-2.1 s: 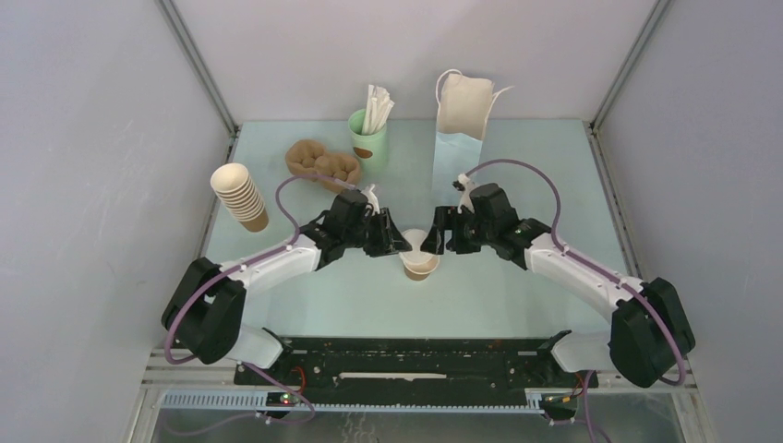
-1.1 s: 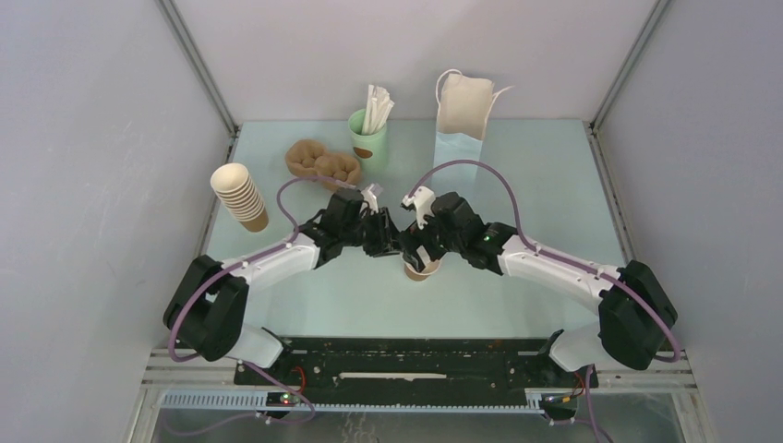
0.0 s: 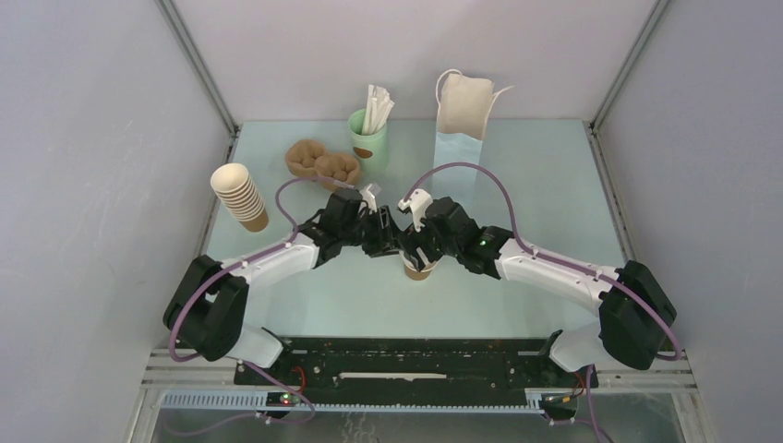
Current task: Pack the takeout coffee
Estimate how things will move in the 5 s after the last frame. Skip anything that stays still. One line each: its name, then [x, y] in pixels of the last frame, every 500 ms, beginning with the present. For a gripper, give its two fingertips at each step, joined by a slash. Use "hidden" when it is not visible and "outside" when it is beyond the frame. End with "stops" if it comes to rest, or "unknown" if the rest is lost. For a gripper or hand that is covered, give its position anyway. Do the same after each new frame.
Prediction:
robot's left gripper: [403, 250]/[413, 246] [390, 250]/[409, 242] [375, 248]/[395, 239] [353, 255]/[374, 242] [353, 254]/[374, 242] [354, 254]/[374, 242] [354, 255]/[375, 242] [355, 255]/[375, 243] stops

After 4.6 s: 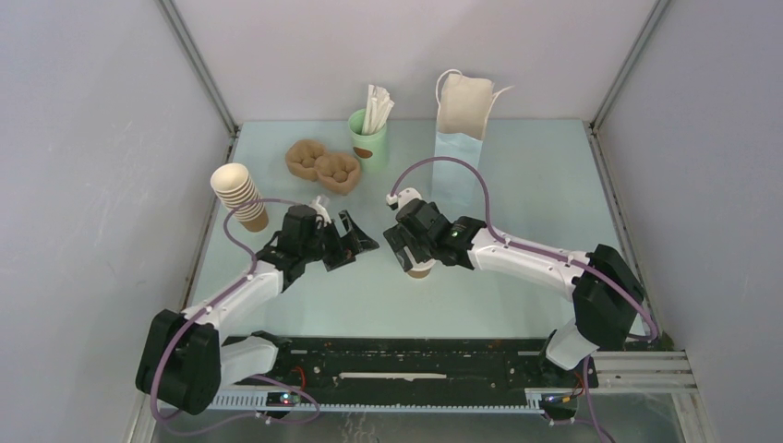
robot's left gripper: [355, 257]/[376, 244] [363, 261]/[385, 250] [381, 258]/[398, 250] [396, 253]/[408, 246] [393, 251]/[410, 241] [391, 252]/[400, 245] stops
robot's right gripper: [403, 257]/[430, 239] [402, 254]/[431, 236] [421, 235]/[446, 227] [432, 240]/[445, 242] [437, 236]/[448, 242] [443, 238]/[449, 243] [438, 242]/[443, 246] [436, 246]/[440, 250] [436, 247]/[440, 251] [434, 247]/[439, 251] [433, 241]/[441, 246]

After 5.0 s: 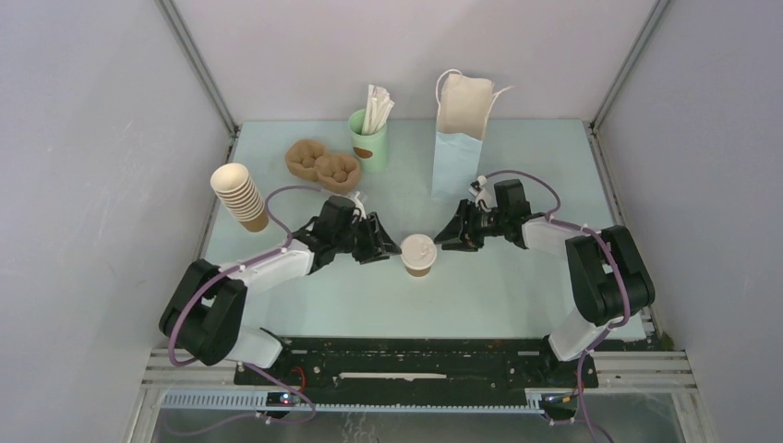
robot's left gripper: [390, 255]/[400, 251] [377, 247]/[390, 239] [389, 240]/[401, 233] [393, 242]/[405, 234] [397, 241]/[408, 233] [398, 241]/[408, 235] [395, 242]/[405, 237] [394, 240]/[404, 235] [384, 238]/[402, 232] [372, 234]/[396, 229] [352, 224]/[379, 221]
robot's right gripper: [433, 240]/[441, 246] [441, 236]/[450, 244] [436, 258]/[442, 263] [432, 258]/[437, 263] [432, 259]/[437, 263] [432, 259]/[437, 264] [431, 258]/[437, 264] [428, 259]/[434, 265] [427, 254]/[438, 261] [434, 248]/[457, 250] [420, 254]/[449, 243]

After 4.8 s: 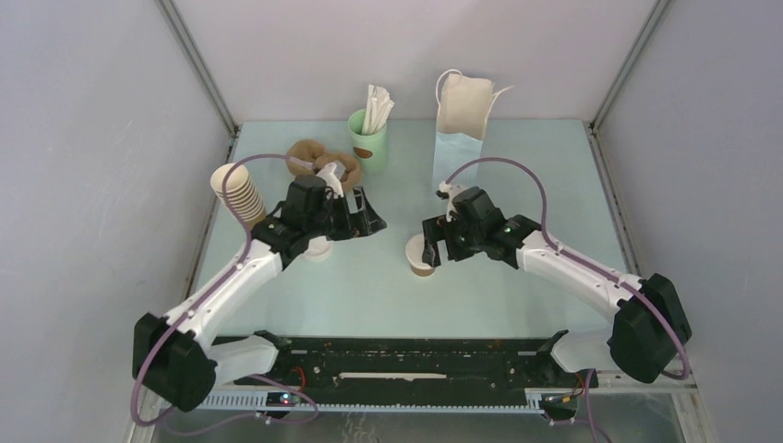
brown coffee cup with white lid: [422, 255] [424, 255] [426, 256] [428, 256] [427, 255] [427, 255] [426, 254] [429, 252] [463, 242] [520, 231] [538, 226]
robot's left gripper: [358, 228]/[384, 224] [347, 226]/[375, 223] [348, 227]/[375, 225] [348, 229]/[375, 226] [346, 228]/[374, 225] [346, 228]/[374, 225] [346, 228]/[374, 225] [346, 228]/[374, 225] [345, 230]/[373, 228] [346, 235]/[373, 236] [348, 239]/[374, 242]
robot's right gripper: [425, 258]/[454, 249] [413, 254]/[443, 240] [414, 256]/[443, 240] [409, 258]/[438, 240] [411, 258]/[440, 239] [413, 258]/[442, 239] [413, 256]/[441, 239] [414, 255]/[440, 240] [451, 239]/[479, 231] [534, 216]/[565, 223] [530, 216]/[560, 224]

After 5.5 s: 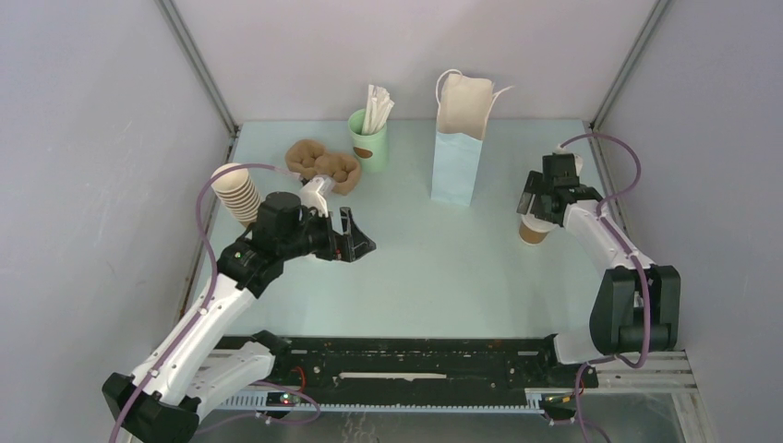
robot's left gripper: [347, 240]/[374, 244] [348, 241]/[374, 244] [348, 241]/[374, 244] [348, 241]/[375, 243] [347, 239]/[374, 242] [340, 240]/[368, 238] [327, 237]/[356, 230] [309, 188]/[345, 181] [328, 154]/[363, 150] [323, 189]/[358, 186] [319, 200]/[353, 198]
robot's right gripper: [526, 210]/[556, 218] [520, 210]/[550, 218] [511, 211]/[545, 219] [510, 217]/[544, 223] [510, 213]/[545, 218] [459, 243]/[495, 234] [469, 267]/[503, 256] [466, 269]/[499, 259] [484, 225]/[517, 230] [482, 123]/[509, 134] [464, 125]/[489, 127]

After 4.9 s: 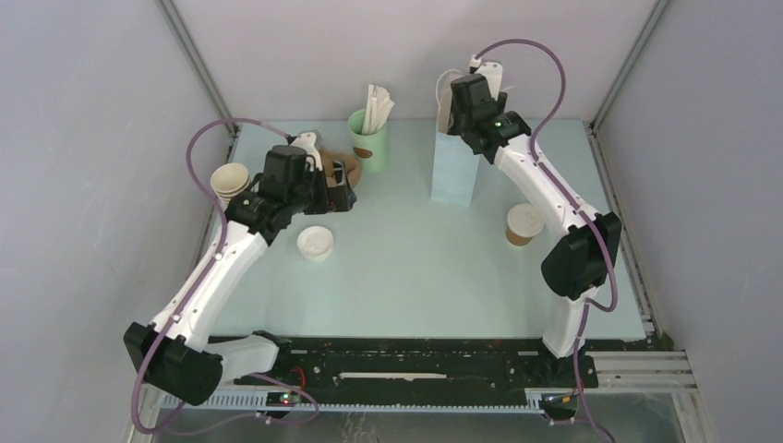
light blue paper bag: [460, 138] [468, 137] [466, 137] [461, 141] [461, 141] [460, 152] [458, 179] [455, 206] [455, 217] stops
robot's left gripper: [320, 199]/[354, 197] [317, 204]/[351, 202] [318, 205]/[352, 202] [317, 178]/[351, 174] [310, 156]/[343, 154] [309, 160]/[342, 159] [309, 162]/[342, 161] [312, 161]/[344, 160] [309, 155]/[335, 154] [312, 160]/[331, 159] [314, 165]/[331, 165]
robot's right gripper: [464, 122]/[490, 125] [482, 124]/[496, 125] [482, 126]/[487, 126] [465, 127]/[496, 126] [477, 128]/[497, 128] [481, 142]/[481, 142] [479, 215]/[479, 215] [467, 222]/[494, 216] [502, 222]/[537, 213] stops

